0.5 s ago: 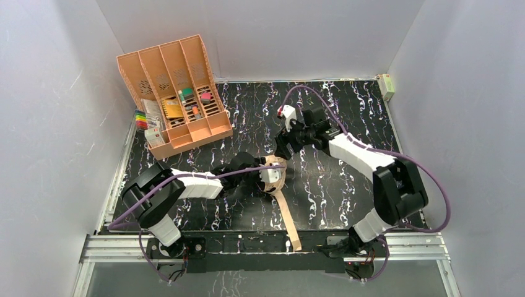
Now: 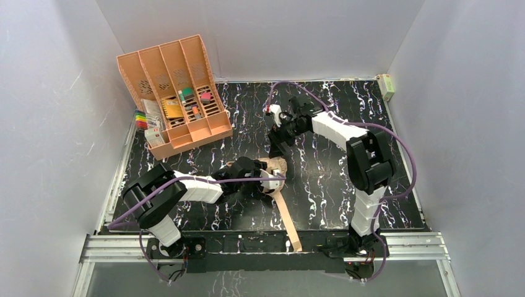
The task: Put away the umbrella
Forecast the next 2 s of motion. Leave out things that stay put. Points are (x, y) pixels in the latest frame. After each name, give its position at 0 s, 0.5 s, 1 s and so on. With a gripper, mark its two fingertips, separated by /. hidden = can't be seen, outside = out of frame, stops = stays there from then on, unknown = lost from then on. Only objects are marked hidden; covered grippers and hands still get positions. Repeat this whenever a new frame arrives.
robot's left gripper: (259, 163)/(259, 169) (259, 164)/(260, 170) (260, 165)/(260, 171) (256, 155)/(261, 173) (230, 150)/(244, 167)
robot's right gripper: (269, 156)/(276, 143) (271, 167)/(277, 156) (273, 172)/(277, 165) (275, 171)/(278, 165) (278, 167)/(280, 159)

